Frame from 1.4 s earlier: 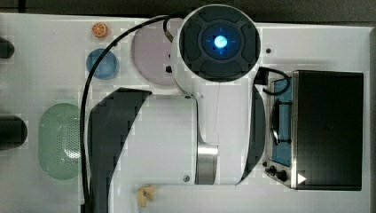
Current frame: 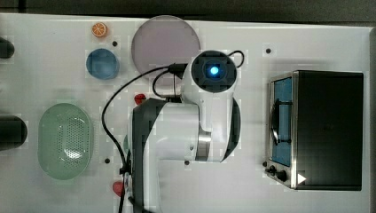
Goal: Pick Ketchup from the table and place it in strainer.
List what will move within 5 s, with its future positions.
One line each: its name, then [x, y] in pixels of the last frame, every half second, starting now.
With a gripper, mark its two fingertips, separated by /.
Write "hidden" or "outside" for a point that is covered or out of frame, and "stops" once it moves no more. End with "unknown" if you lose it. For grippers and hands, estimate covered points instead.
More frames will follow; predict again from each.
red ketchup bottle: hidden [185, 116] [185, 116] hidden hidden hidden hidden [90, 142] [66, 144] hidden [68, 139]
gripper: [210, 106]/[179, 107] [204, 109]/[177, 114] [204, 109]/[179, 117] [197, 116]/[174, 123] [193, 120]/[177, 125] [200, 125]/[181, 130] [178, 112]/[154, 117] [108, 131]/[84, 133] [64, 143]/[42, 142] [76, 147]/[48, 142] [80, 132]/[50, 124]

